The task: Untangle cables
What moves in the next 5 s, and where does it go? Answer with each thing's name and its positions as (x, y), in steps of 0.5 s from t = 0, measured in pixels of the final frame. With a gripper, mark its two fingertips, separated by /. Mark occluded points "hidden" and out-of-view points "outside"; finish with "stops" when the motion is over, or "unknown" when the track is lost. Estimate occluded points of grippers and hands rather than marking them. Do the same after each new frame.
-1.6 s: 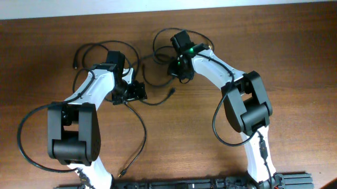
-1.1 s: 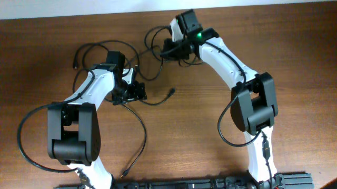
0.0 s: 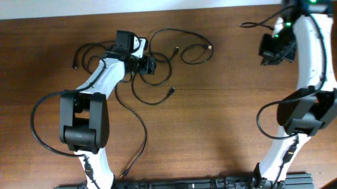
long black cable: (115, 90) (121, 89) (127, 88) (132, 87) stops
black cable with black plugs: (153, 79) (157, 80) (161, 81) (164, 82) (164, 82) (163, 82) (163, 83) (163, 83) (164, 84) (167, 86) (167, 86)
black cable with silver plug: (182, 46) (183, 50) (184, 54) (184, 58) (184, 59) (183, 60) (188, 68) (193, 76) (203, 83) (229, 85) (229, 85)
robot's left gripper: (137, 64)/(155, 66) (152, 72)/(153, 72) (162, 62)/(162, 62) (124, 61)/(144, 58) (119, 68)/(140, 64) (119, 68)/(140, 65) (119, 69)/(140, 66) (118, 70)/(140, 67) stops
robot's right gripper: (261, 64)/(262, 64) (263, 63)/(263, 63) (267, 64)/(268, 64) (231, 57)/(238, 58) (193, 73)/(200, 74) (176, 69)/(182, 70) (179, 59)/(186, 60) (180, 64)/(186, 65) (206, 91)/(207, 91) (257, 79)/(261, 81) (247, 77)/(254, 79)

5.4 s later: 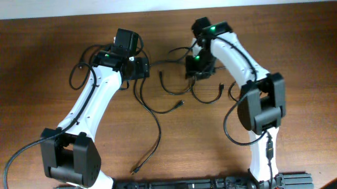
black cable with black plugs: (167, 86) (167, 86) (165, 85) (164, 85) (164, 85) (164, 84) (164, 80) (170, 73) (170, 74) stops
black cable with silver plug: (229, 85) (229, 85) (220, 76) (209, 65) (208, 66) (203, 64) (198, 51) (206, 44) (201, 48) (197, 51) (197, 51)
robot's right gripper: (185, 77)/(193, 78) (193, 70)/(201, 73) (186, 70)/(187, 70) (185, 46)/(185, 46) (183, 48)/(190, 52) (173, 46)/(180, 50) (163, 17)/(163, 17) (211, 19)/(211, 19) (279, 21)/(279, 21) (248, 23)/(248, 23) (243, 44)/(244, 46)

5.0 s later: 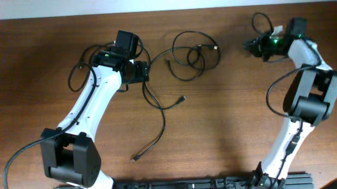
black cable with silver plug: (197, 51) (197, 51) (202, 49) (208, 47) (227, 35) (258, 49) (298, 75) (298, 79) (295, 77) stops
robot's left gripper: (119, 79)/(143, 75) (118, 78)/(142, 75) (118, 78)/(142, 75) (118, 78)/(142, 75) (118, 78)/(142, 75) (117, 79)/(142, 76) (117, 78)/(142, 75) (107, 76)/(133, 71) (89, 77)/(115, 69) stops
robot's right gripper: (243, 44)/(244, 46) (180, 59)/(190, 52) (170, 58)/(172, 58) (201, 22)/(201, 22) outside (288, 44)/(288, 44) outside (278, 44)/(293, 52) (190, 82)/(205, 79) (160, 65)/(172, 58) (171, 67)/(171, 67)

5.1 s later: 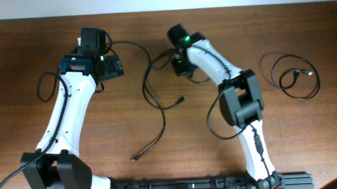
long black cable: (135, 84) (146, 78) (156, 72) (156, 72) (155, 71) (154, 69) (152, 68) (151, 67) (140, 61) (126, 53) (127, 53)
black cable with black plugs: (171, 77) (196, 74) (220, 71) (220, 71) (221, 71) (220, 70) (218, 68) (217, 66) (239, 69) (266, 72) (281, 75)
robot's left gripper: (89, 77)/(115, 69) (100, 75)/(126, 67) (160, 79)/(183, 80) (183, 89)/(194, 92) (188, 92)/(190, 93) (153, 73)/(172, 72) (199, 94)/(213, 112) (211, 111)/(212, 114) (171, 62)/(171, 62) (127, 53)/(127, 53) (127, 57)/(127, 57)
robot's right gripper: (184, 70)/(184, 70) (264, 57)/(264, 57) (258, 58)/(258, 58) (258, 58)/(258, 58) (258, 59)/(258, 59) (258, 60)/(258, 60) (258, 60)/(258, 60) (258, 60)/(258, 60) (262, 61)/(262, 61) outside (262, 49)/(277, 54)

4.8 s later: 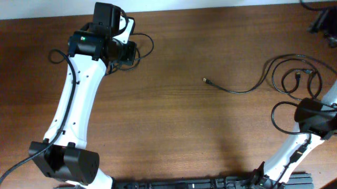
long black cable: (126, 53) (127, 54) (127, 54) (127, 55) (131, 55) (147, 67) (148, 64) (151, 64) (171, 55) (222, 65) (232, 67)
black cable with black plugs: (276, 74) (287, 77) (295, 81) (314, 84) (302, 88) stops
black cable with silver plug: (298, 79) (298, 79) (298, 79) (308, 85) stops
robot's left gripper: (127, 53)/(127, 53) (128, 59)/(128, 59) (128, 59)/(128, 59) (128, 61)/(128, 61) (129, 61)/(129, 61) (146, 59)/(162, 69) (91, 62)/(116, 60) stops
robot's right gripper: (306, 28)/(323, 36) (214, 76)/(226, 72) (218, 86)/(218, 86) outside (309, 60)/(323, 73) (235, 48)/(254, 52) (183, 96)/(198, 97) (192, 95)/(194, 95) (257, 62)/(257, 62) (318, 54)/(331, 70) (184, 68)/(198, 62)

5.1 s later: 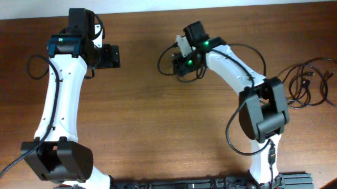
long black cable: (232, 67) (232, 67) (233, 64) (233, 64) (226, 66) (224, 67) (224, 67) (231, 66) (245, 65) stops
robot's right gripper: (175, 70)/(189, 64) (171, 74)/(177, 72) (158, 58)/(158, 58) (282, 29)/(282, 29) (264, 32)/(264, 32) (189, 57)/(196, 53) (177, 57)/(184, 51) (184, 56)/(185, 56) (324, 40)/(324, 40) (238, 35)/(253, 35) (214, 22)/(233, 12)

